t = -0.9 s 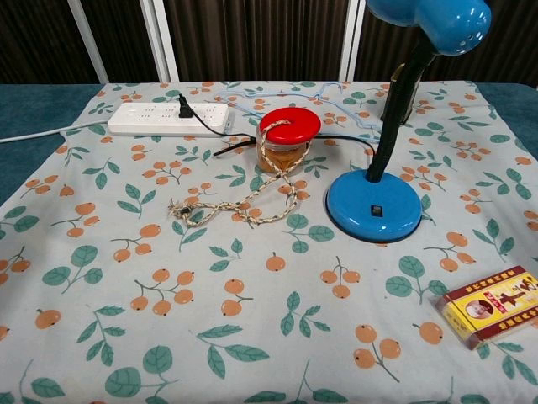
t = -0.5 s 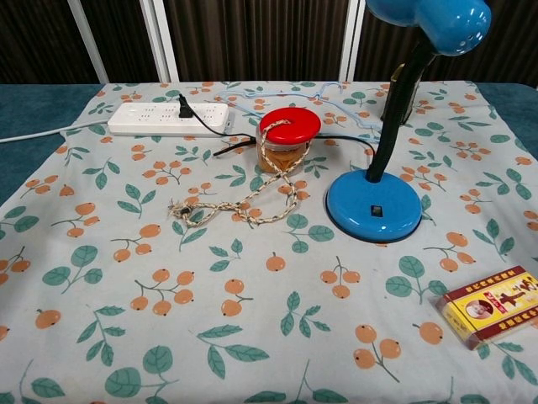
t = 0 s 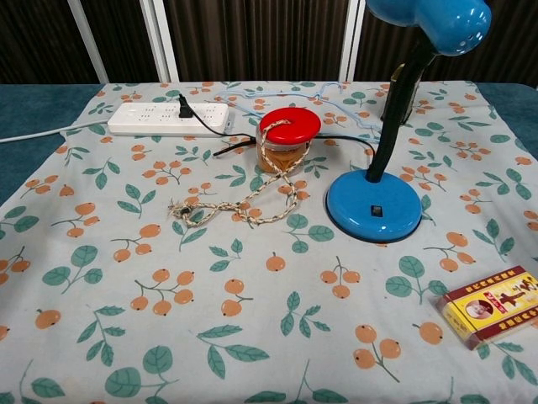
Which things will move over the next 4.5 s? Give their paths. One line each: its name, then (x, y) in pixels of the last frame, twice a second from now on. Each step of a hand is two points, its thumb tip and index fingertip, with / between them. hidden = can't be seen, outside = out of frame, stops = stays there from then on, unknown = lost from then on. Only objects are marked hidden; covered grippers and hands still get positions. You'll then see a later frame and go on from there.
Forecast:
five-fingered robot hand: outside outside (519, 213)/(468, 174) (450, 235)/(402, 199) (433, 236)/(388, 201) (420, 239)/(375, 207) (417, 243)/(373, 211) (418, 243)/(373, 211) (418, 232)/(373, 208) (467, 174)/(426, 137)

